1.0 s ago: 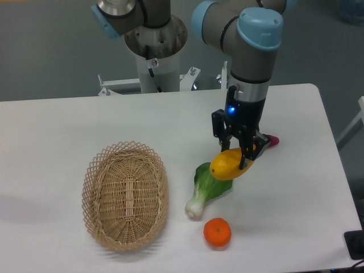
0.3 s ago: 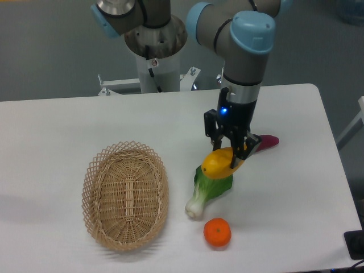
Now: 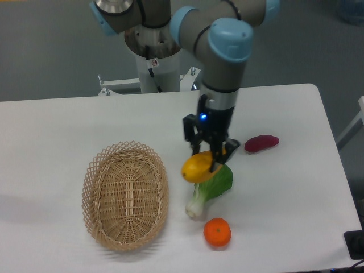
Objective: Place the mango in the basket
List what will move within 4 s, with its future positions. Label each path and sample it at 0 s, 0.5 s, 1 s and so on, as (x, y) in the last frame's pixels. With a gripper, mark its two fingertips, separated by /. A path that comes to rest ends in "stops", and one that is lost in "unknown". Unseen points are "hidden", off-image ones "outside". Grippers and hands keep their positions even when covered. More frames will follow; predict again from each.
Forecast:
yellow mango: (201, 167) (149, 186) (125, 197) (122, 198) (118, 199) (114, 200) stops
gripper: (213, 168)/(198, 158) (159, 188)/(145, 178) (135, 200)/(123, 190) (131, 202)/(120, 191) (125, 200)/(114, 189) (135, 204)/(115, 184) (188, 200)/(159, 184) (252, 170)/(222, 151) (286, 146)/(260, 124)

